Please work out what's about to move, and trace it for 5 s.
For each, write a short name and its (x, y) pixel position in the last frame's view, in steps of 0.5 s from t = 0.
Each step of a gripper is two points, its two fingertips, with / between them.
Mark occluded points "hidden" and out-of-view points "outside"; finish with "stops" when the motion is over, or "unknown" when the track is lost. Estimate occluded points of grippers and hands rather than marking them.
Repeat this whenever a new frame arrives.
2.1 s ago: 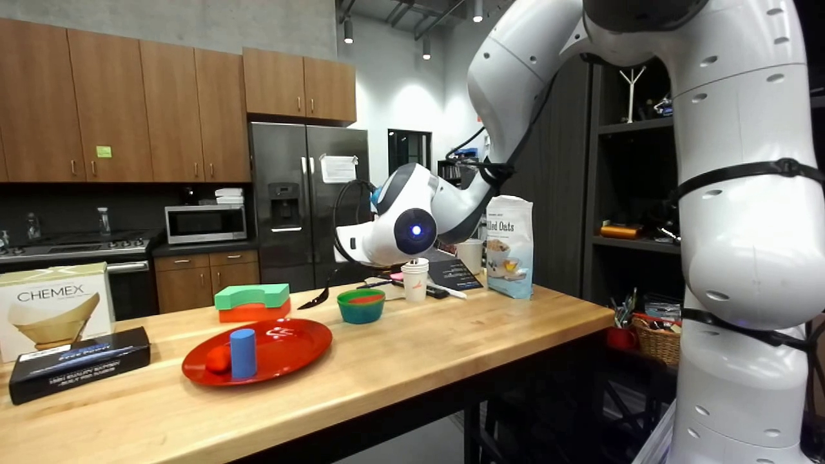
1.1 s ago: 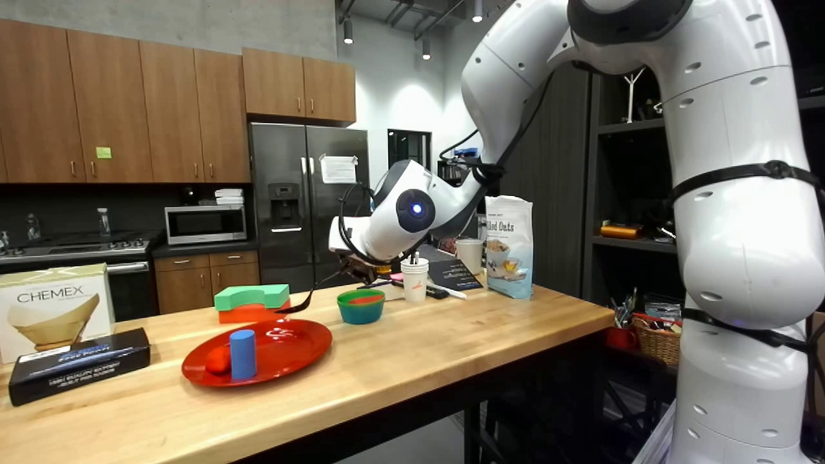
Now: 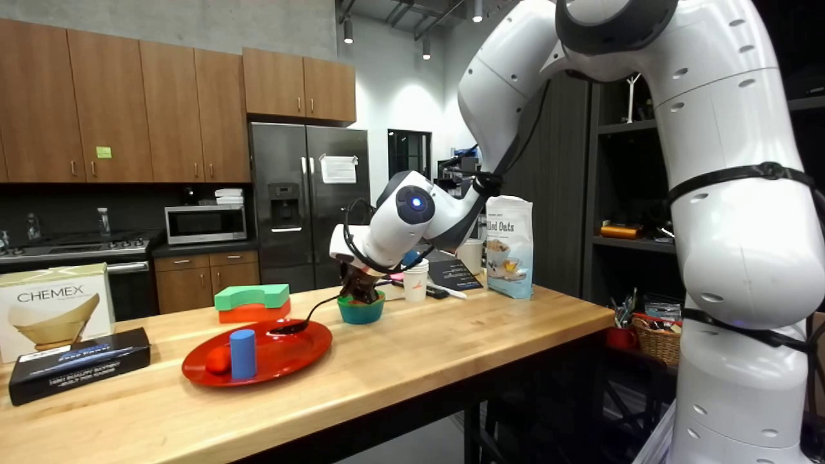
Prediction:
gripper: (343, 293)/(344, 294) (343, 292)/(348, 299) (339, 283)/(355, 306) (337, 274)/(357, 304) (332, 269)/(352, 299) (323, 255)/(343, 286) (315, 243)/(333, 275) (312, 243)/(329, 276) (290, 242)/(308, 278) (290, 244)/(309, 279) (272, 238)/(291, 275)

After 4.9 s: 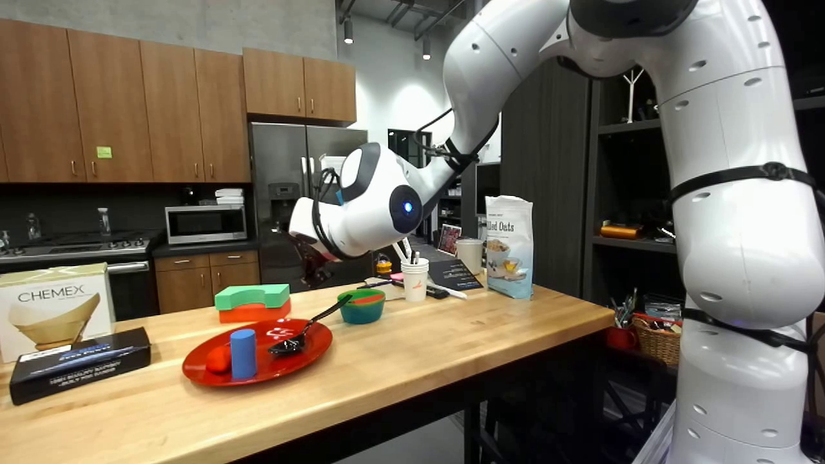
gripper: (275, 238)/(294, 275) (271, 237)/(290, 274) (271, 237)/(290, 274) (271, 237)/(290, 274) (271, 237)/(290, 274) (271, 237)/(290, 274) (271, 237)/(290, 274) (271, 237)/(290, 275) (274, 265)/(298, 303) (290, 262)/(318, 303) (310, 237)/(335, 281)

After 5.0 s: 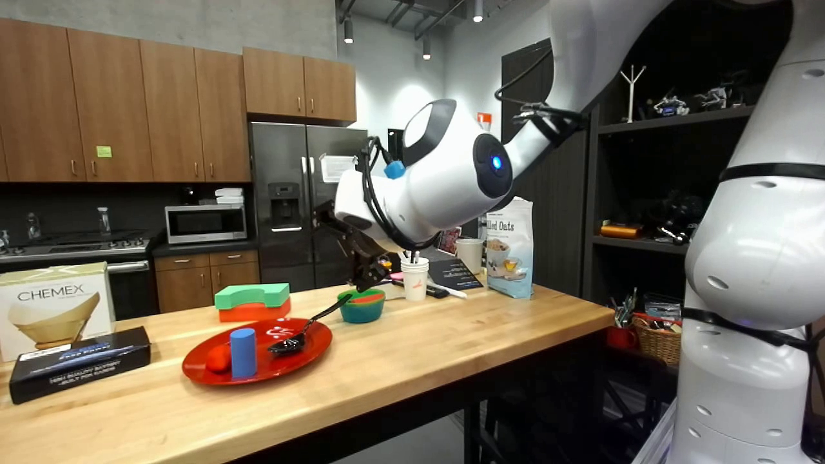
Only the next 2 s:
gripper: (310, 237)/(335, 281) (316, 215)/(339, 262) (308, 206)/(330, 257) stops

